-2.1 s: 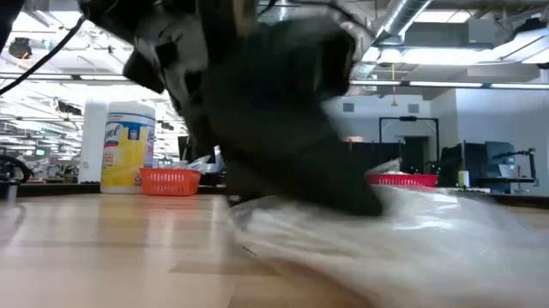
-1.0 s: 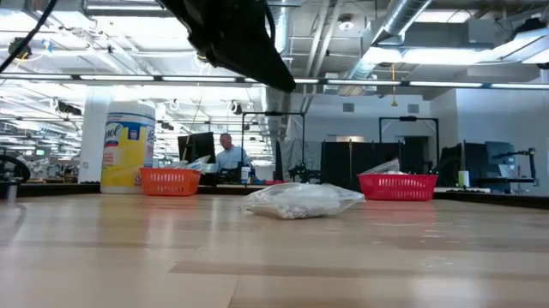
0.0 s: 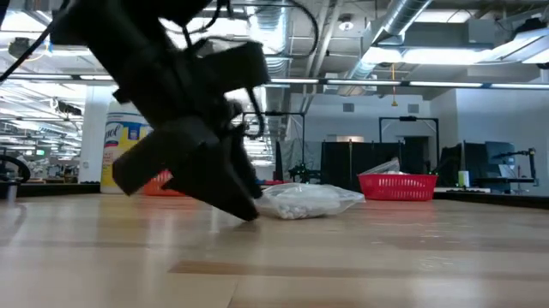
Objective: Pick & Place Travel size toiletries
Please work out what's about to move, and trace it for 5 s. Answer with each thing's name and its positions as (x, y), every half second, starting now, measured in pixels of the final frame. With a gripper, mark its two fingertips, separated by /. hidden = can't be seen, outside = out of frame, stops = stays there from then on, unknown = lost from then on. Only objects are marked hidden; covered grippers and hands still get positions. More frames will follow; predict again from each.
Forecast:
clear bag of white toiletries: (303, 201) (311, 175) (318, 149) (326, 123) (355, 66) (384, 9) (386, 10) (378, 15) (376, 18) (377, 26) (379, 44)
robot's left gripper: (258, 197)/(253, 217) (282, 195)/(276, 221) (285, 222)/(283, 231) (320, 119)/(320, 119) outside outside outside outside outside stops

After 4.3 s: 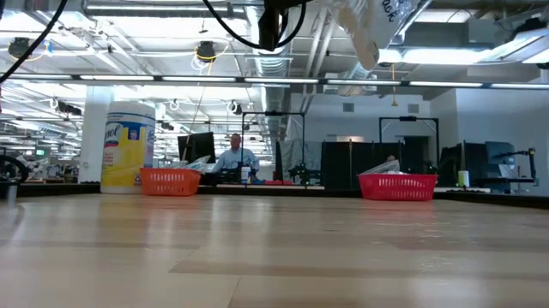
clear bag of white toiletries: (376, 18) (378, 37) (381, 56) (385, 79) (397, 118) (408, 157) (407, 161) (406, 165) (403, 167) stops
robot's left gripper: outside outside outside (320, 25)/outside (328, 60)/(351, 33) (330, 57)/(353, 30) stops
robot's right gripper: outside outside (388, 12)/(387, 12) (395, 55)/(395, 55) (393, 94)/(393, 94) (400, 137)/(400, 137) (402, 149)/(402, 149) (400, 155)/(400, 155) (397, 155)/(398, 155) (393, 154)/(394, 154) (393, 154)/(395, 153)

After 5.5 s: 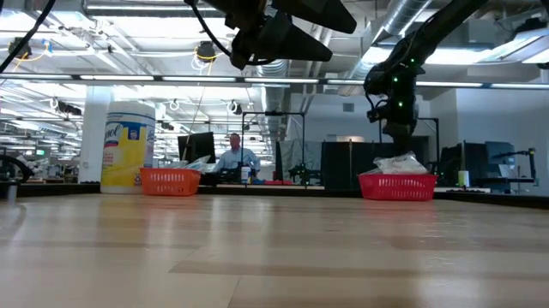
robot's right gripper: (397, 152)/(400, 148) (392, 132)/(392, 131) (390, 158)/(390, 158) (395, 155)/(395, 155) (407, 166)/(407, 166) (409, 166)/(409, 166) (399, 141)/(399, 141) (401, 172)/(401, 172) (400, 175)/(400, 175) (398, 142)/(398, 142) (388, 89)/(388, 89)

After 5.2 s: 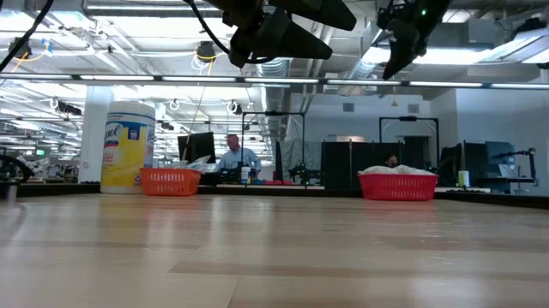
robot's left gripper: (331, 52)/(352, 25) (331, 52)/(352, 25) (331, 52)/(352, 25) (331, 52)/(352, 25) (331, 52)/(352, 26) (331, 55)/(352, 30) (329, 57)/(351, 32) (326, 75)/(346, 55) (329, 69)/(349, 47) stops
robot's right gripper: (384, 79)/(384, 79) (381, 60)/(381, 60) (410, 34)/(410, 34) (435, 68)/(435, 68) outside outside outside outside outside outside outside

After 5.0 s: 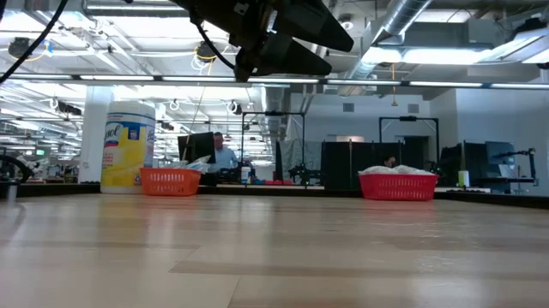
plastic-wrapped black comb: hidden hidden hidden hidden (542, 235) (524, 236) (507, 237) (489, 238) (472, 241) (457, 234) (416, 220)
robot's right gripper: outside outside outside outside outside outside (488, 230)/(488, 230) (528, 230)/(528, 230) outside (456, 245)/(456, 245) (399, 216)/(399, 216)

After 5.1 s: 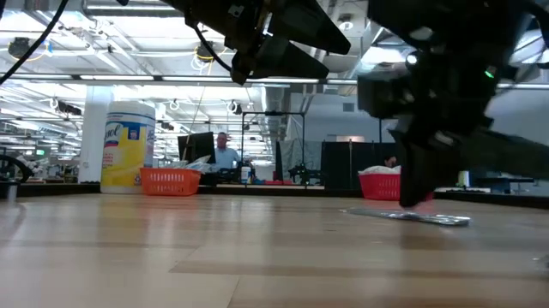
plastic-wrapped metal nail clippers: hidden hidden hidden hidden hidden hidden hidden hidden (435, 252) (440, 244) (445, 235)
robot's left gripper: (328, 73)/(347, 51) (327, 73)/(347, 51) (328, 72)/(347, 50) (327, 71)/(346, 47) (294, 112)/(315, 84) (273, 15)/outside (265, 9)/outside (266, 9)/outside (266, 9)/outside (261, 22)/outside (283, 69)/(300, 29)
robot's right gripper: (400, 206)/(400, 206) (529, 83)/(529, 83) outside outside outside outside outside outside (380, 273)/(380, 273) (355, 251)/(355, 251) (380, 158)/(380, 158)

